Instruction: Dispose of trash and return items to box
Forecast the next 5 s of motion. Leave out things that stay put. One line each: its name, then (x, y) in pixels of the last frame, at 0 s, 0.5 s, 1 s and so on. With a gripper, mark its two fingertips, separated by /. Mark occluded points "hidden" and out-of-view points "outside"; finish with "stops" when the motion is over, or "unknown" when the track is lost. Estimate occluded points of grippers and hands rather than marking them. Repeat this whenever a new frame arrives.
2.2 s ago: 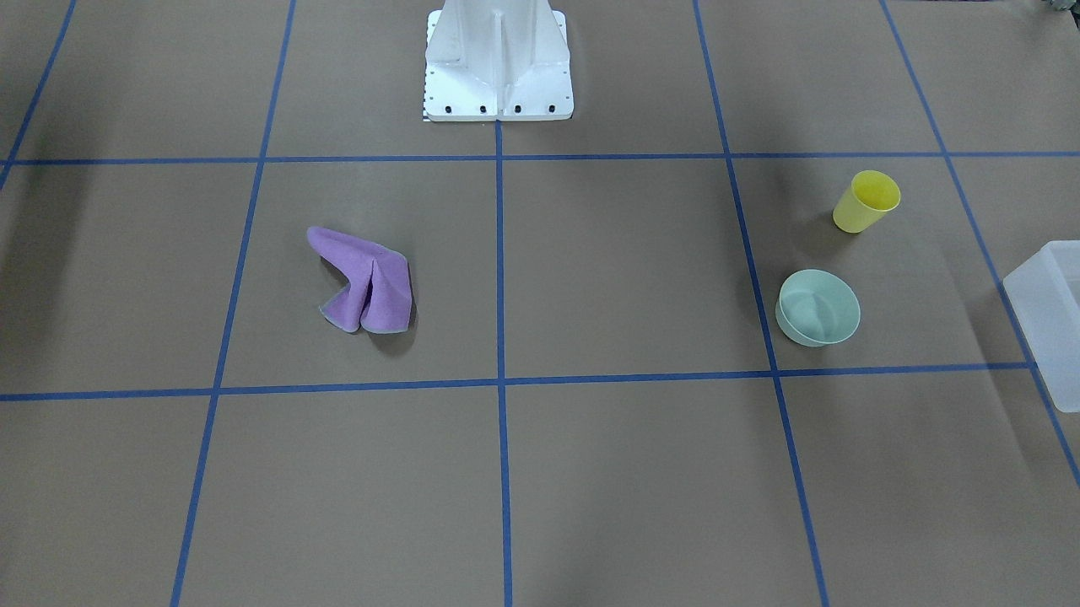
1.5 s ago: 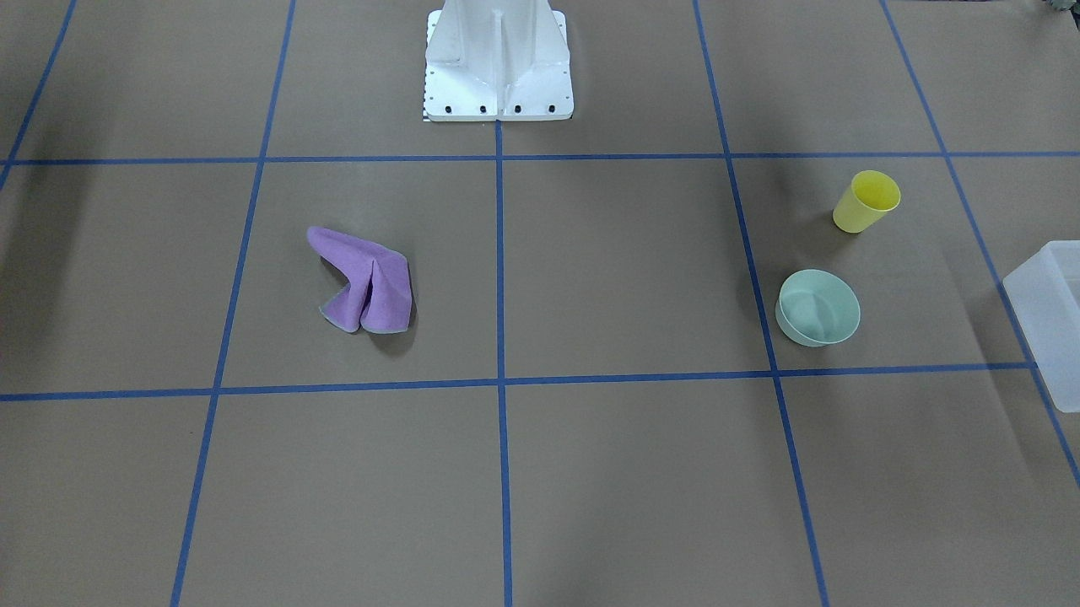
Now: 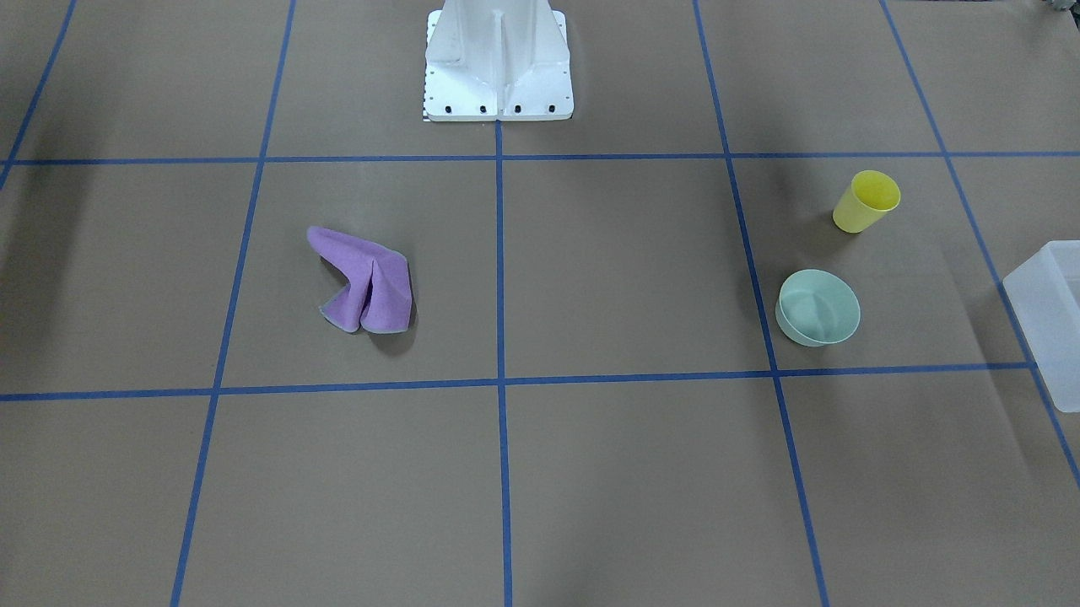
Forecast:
robot's left gripper: outside outside outside outside outside outside outside/(1070, 242) (1024, 214)/(980, 225) (971, 194)/(929, 202) (946, 175)/(906, 187) (938, 176)/(897, 189)

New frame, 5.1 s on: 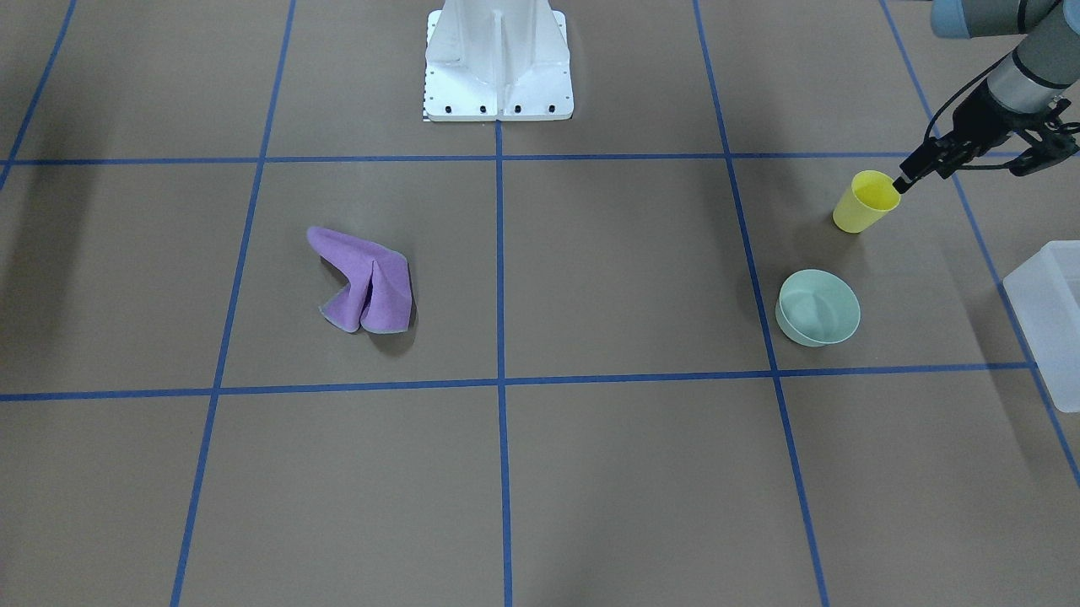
yellow cup: (866, 201) (866, 201) (866, 201) (866, 201) (883, 191) (901, 182) (919, 172) (989, 181) hidden hidden hidden
robot's left gripper: (937, 177)/(896, 190) (921, 183)/(879, 194) (906, 185)/(867, 194) (893, 196)/(869, 202) (883, 195)/(882, 195) (900, 176)/(899, 176) (932, 170)/(931, 170) (988, 176)/(986, 176) outside outside outside

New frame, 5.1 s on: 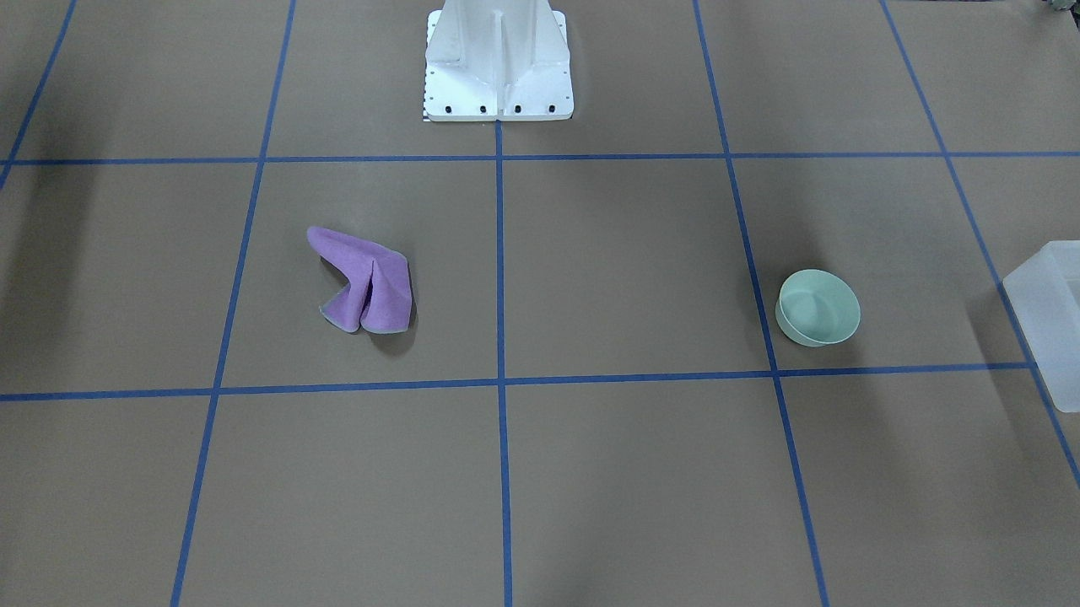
robot's left gripper: outside outside outside outside outside outside outside outside outside/(1062, 297) (1073, 287)/(1030, 303) (1064, 293)/(1020, 309)
robot's right gripper: outside outside outside outside outside outside outside outside (63, 215)/outside (251, 227)/(184, 238) (338, 254)/(277, 271)

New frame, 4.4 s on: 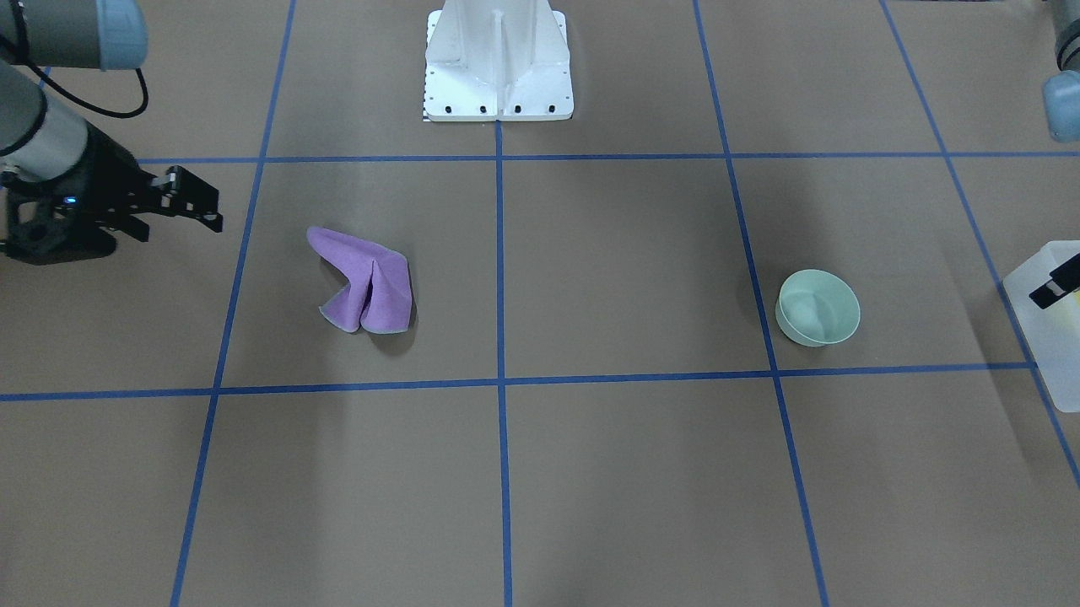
purple cloth: (366, 282) (367, 283) (368, 285) (371, 290) (373, 292) (314, 285) (242, 273) (166, 255) (97, 235) (46, 216) hidden
mint green bowl: (818, 309) (818, 309) (818, 309) (818, 309) (818, 309) (818, 309) (818, 309) (818, 309) (804, 297) (785, 278) (846, 275)
robot's left gripper: (1076, 286)/(1033, 303) (1065, 292)/(1021, 308) (1061, 294)/(1017, 311) (1046, 296)/(1001, 311) (1011, 297)/(963, 312) (940, 291)/(891, 301) (900, 294)/(852, 300) (862, 298)/(819, 304) (825, 298)/(823, 298) (801, 272)/(800, 272) (849, 266)/(848, 266)
robot's right gripper: (225, 225)/(158, 234) (322, 247)/(259, 264) (387, 256)/(332, 272) (398, 256)/(349, 269) (375, 267)/(369, 268) (320, 250)/(318, 250) (207, 241)/(204, 240) (151, 216)/(148, 215) (94, 206)/(90, 205) outside outside

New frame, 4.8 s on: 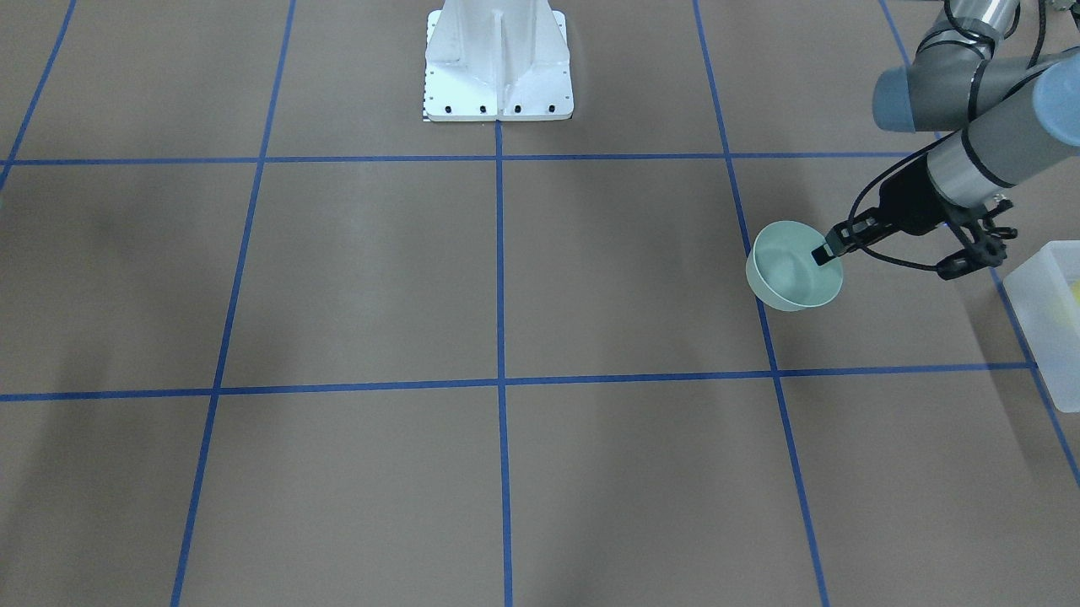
mint green bowl: (793, 266) (939, 290) (1073, 312) hidden hidden hidden hidden hidden hidden hidden hidden
robot's left gripper: (817, 260)/(816, 261) (967, 286)/(966, 286) outside outside outside outside outside outside outside outside outside
robot's right gripper: outside outside outside outside outside outside outside (21, 163)/outside stops

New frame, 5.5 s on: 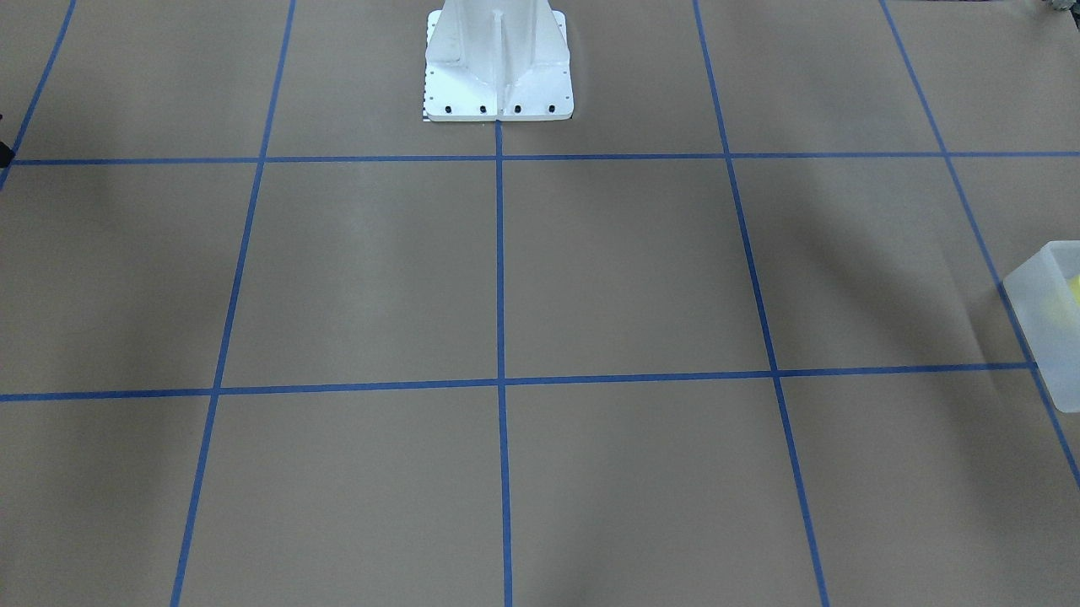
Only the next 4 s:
robot's right gripper: (4, 160)/outside outside outside outside stops

